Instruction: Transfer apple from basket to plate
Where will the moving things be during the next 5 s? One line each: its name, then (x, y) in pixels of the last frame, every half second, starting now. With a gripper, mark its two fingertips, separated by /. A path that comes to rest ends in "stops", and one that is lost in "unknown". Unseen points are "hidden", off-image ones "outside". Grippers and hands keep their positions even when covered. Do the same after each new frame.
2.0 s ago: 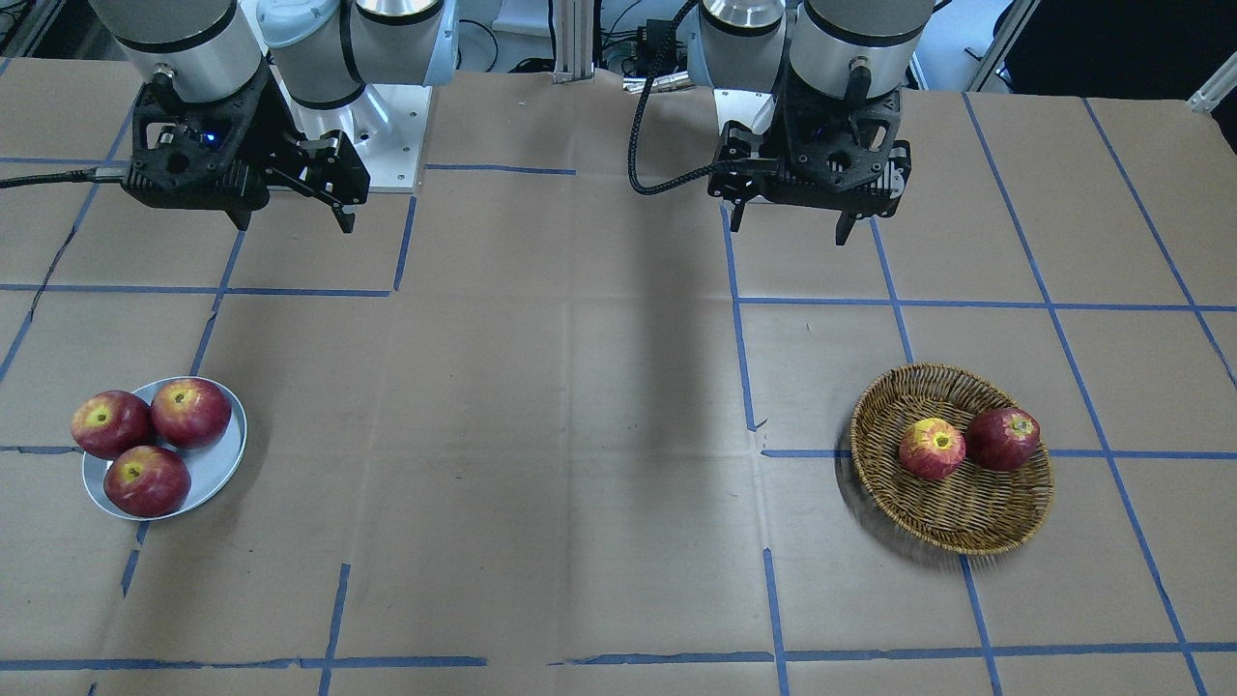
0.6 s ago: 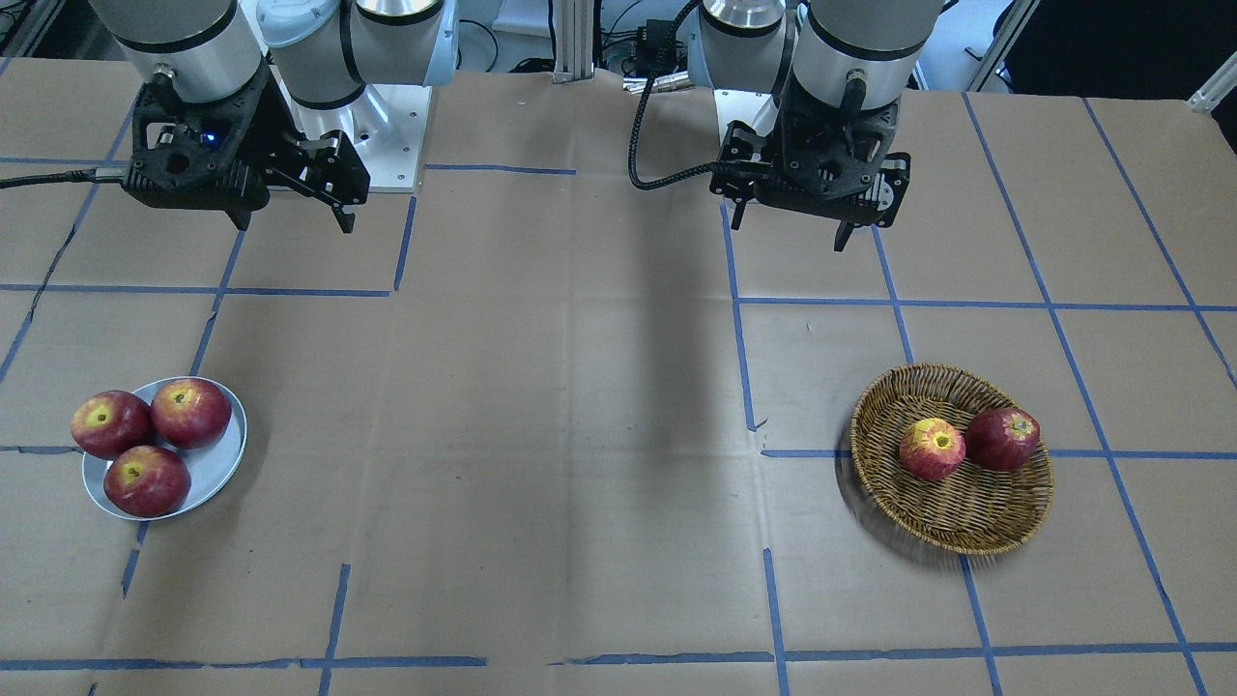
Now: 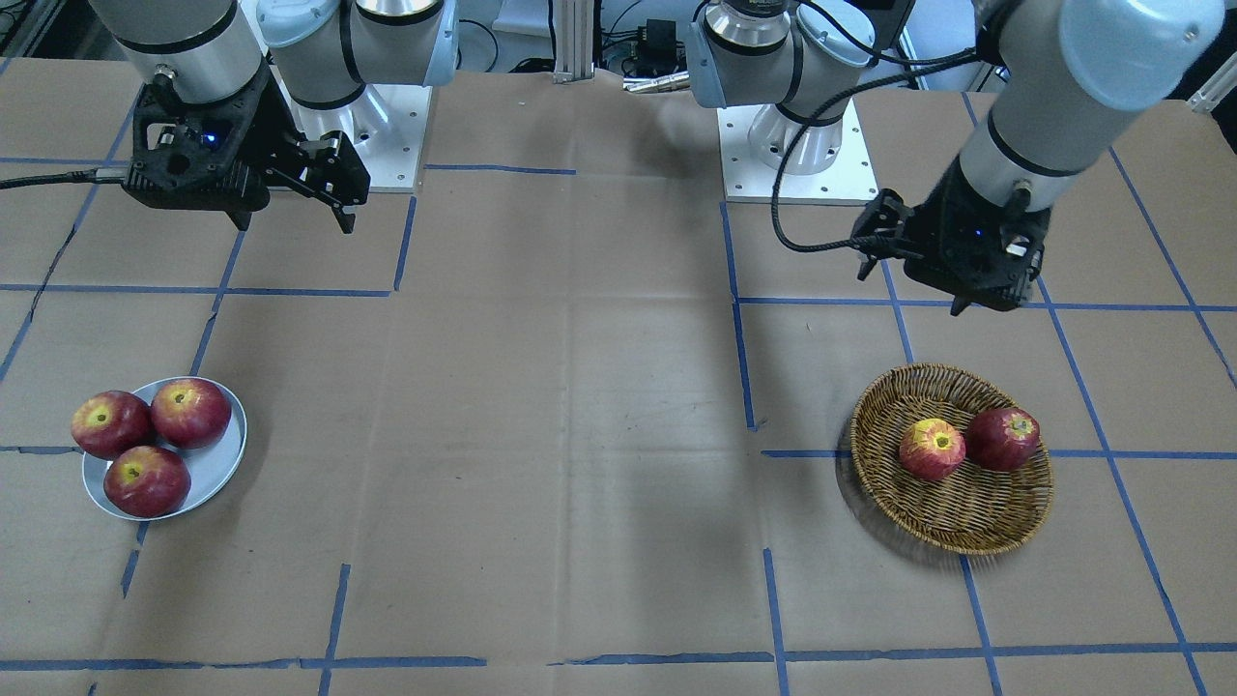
red-yellow apple: (932, 449) (932, 449) (932, 449) (932, 449) (932, 449) (924, 448) (855, 441) (785, 434) (644, 437) (598, 451) (568, 462)
robot's left gripper: (953, 317)/(870, 285) (983, 392)/(909, 359) (983, 439)/(915, 405) (975, 472)/(909, 438) (960, 472)/(898, 438) (947, 466)/(906, 444) (942, 464)/(901, 446) (826, 443)/(782, 431) (674, 437)/(631, 431) (606, 462)/(564, 456) (593, 470)/(552, 464)

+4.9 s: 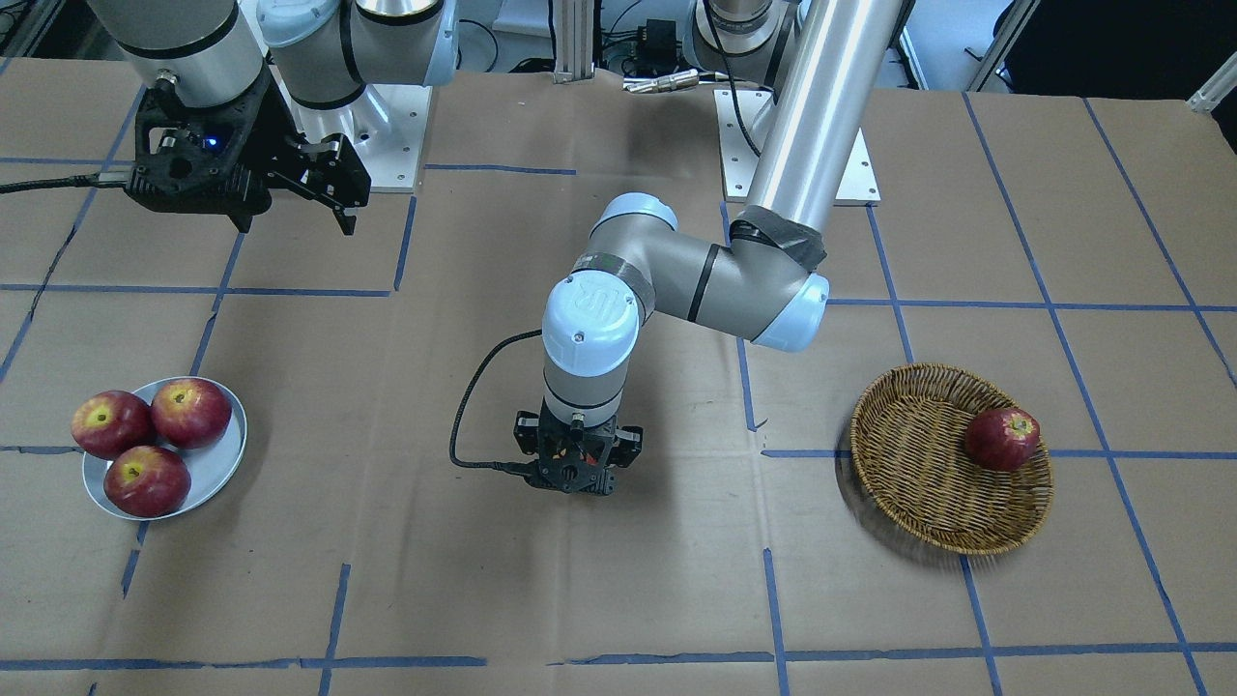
robot's left gripper: (595, 470)/(555, 464) (590, 469)/(548, 463) (601, 466)/(534, 456) (653, 447)/(575, 436) (807, 355)/(720, 338) (872, 262)/(782, 241) (876, 253)/(785, 232) (869, 263)/(781, 242) stops
robot's right gripper: (347, 227)/(253, 225) (347, 227)/(253, 225) (347, 227)/(253, 225) (347, 228)/(253, 226) (350, 236)/(256, 234) (441, 281)/(349, 276) (570, 357)/(484, 350) (614, 423)/(536, 417) (597, 457)/(523, 452) (594, 462)/(523, 458) (594, 463)/(530, 459)

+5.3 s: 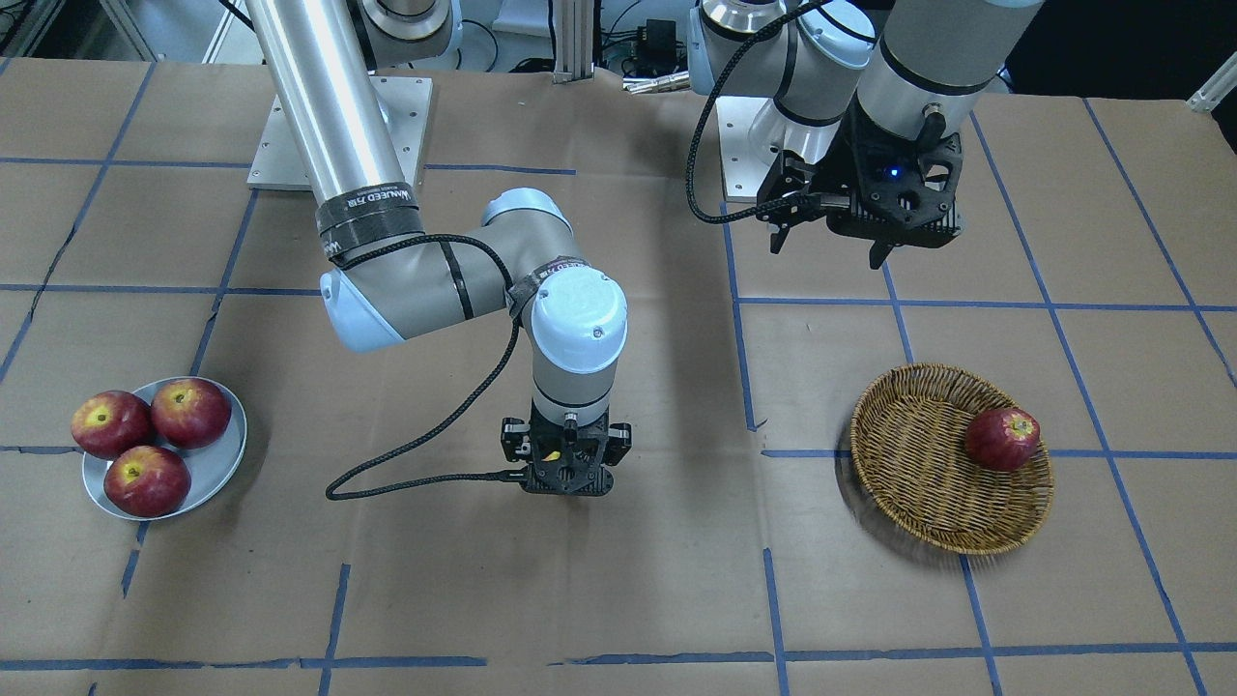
red-yellow apple: (564, 464) (497, 437) (405, 416) (246, 410) (86, 404) (95, 409) (110, 415) (124, 420) stops
robot's right gripper: (585, 465)/(540, 463) (569, 448)/(522, 445) (437, 406)/(382, 405) (246, 401)/(185, 407) (127, 397)/(70, 408) (143, 407)/(93, 418) (160, 406)/(112, 416) (159, 405)/(96, 418) (127, 407)/(34, 425) (122, 364)/(16, 382) (262, 269)/(159, 278)

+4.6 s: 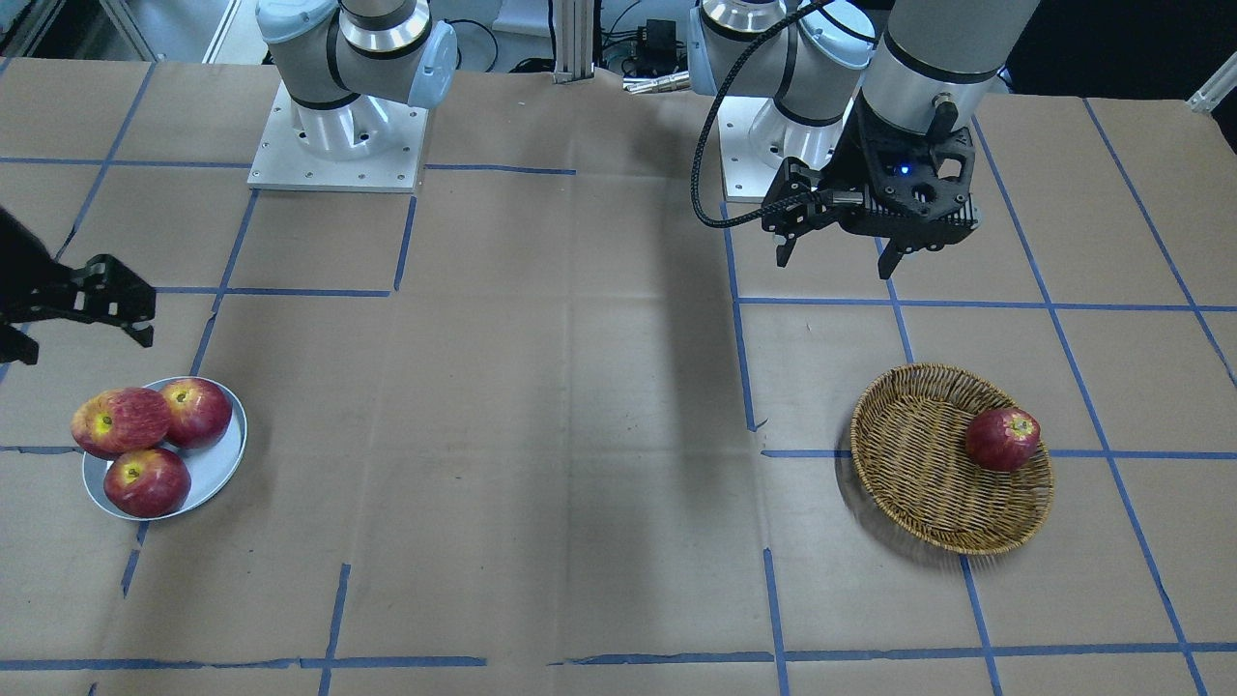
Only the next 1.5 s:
robot's right gripper: (145, 343)/(39, 359) (292, 257)/(191, 263) (338, 223)/(241, 224) (340, 220)/(243, 219)

